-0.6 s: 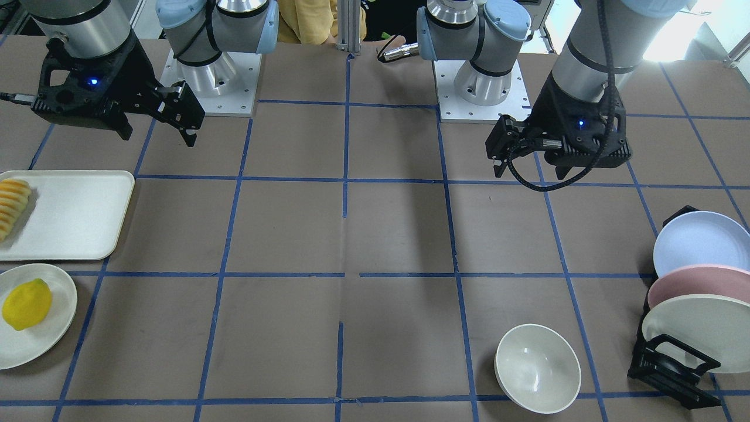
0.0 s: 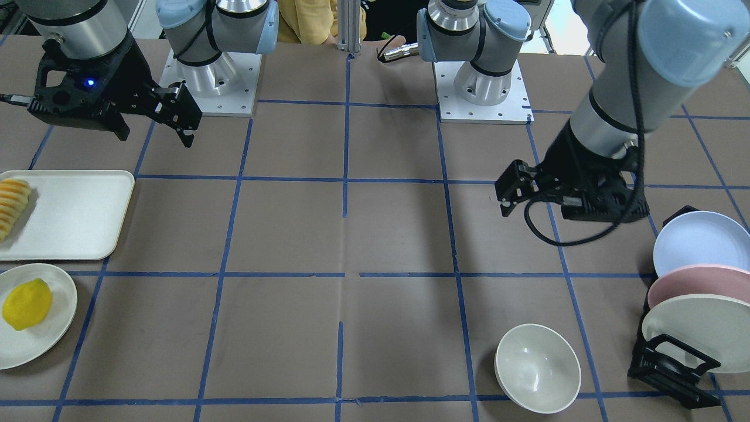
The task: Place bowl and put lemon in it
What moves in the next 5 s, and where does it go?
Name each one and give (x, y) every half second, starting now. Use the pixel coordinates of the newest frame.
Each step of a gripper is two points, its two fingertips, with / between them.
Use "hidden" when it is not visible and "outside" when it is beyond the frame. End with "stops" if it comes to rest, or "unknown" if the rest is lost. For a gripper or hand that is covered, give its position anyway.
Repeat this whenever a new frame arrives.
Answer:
white bowl: (538, 368) (538, 368) (538, 368) (538, 368) (537, 366) (482, 345) (413, 314) (368, 287) (336, 268) (341, 270) (345, 272)
yellow lemon: (27, 304) (27, 304) (27, 304) (27, 304) (27, 304) (24, 304) (34, 295) (60, 278) (104, 267) (191, 269) (278, 270)
robot's left gripper: (560, 214)/(505, 212) (600, 337)/(550, 335) (601, 369)/(556, 366) (582, 371)/(547, 368) (565, 370)/(565, 370) (536, 356)/(536, 356) (421, 296)/(421, 296) (381, 269)/(381, 269) (374, 273)/(374, 273) (422, 264)/(388, 264) (501, 202)/(446, 198)
robot's right gripper: (189, 143)/(130, 137) (149, 166)/(92, 159) (54, 238)/outside (30, 288)/outside (41, 303)/outside (49, 302)/(1, 297) (34, 298)/(3, 295) (38, 272)/(4, 270) (130, 255)/(96, 251) (226, 246)/(194, 243) (296, 254)/(265, 255)

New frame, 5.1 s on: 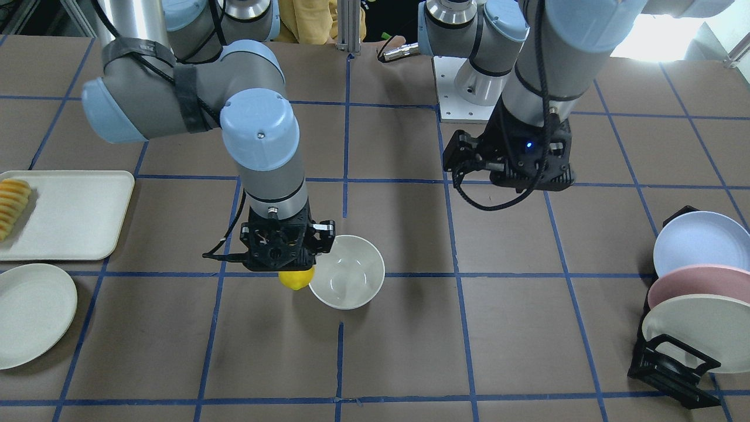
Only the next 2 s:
yellow lemon: (296, 271) (321, 278) (345, 285) stops
robot's left gripper: (513, 190)/(457, 186) (533, 179)/(475, 173) (536, 169)/(479, 164) stops
robot's right gripper: (310, 257)/(279, 258) (353, 272)/(324, 271) (358, 277)/(331, 276) (360, 275)/(331, 275) (360, 268)/(316, 266)

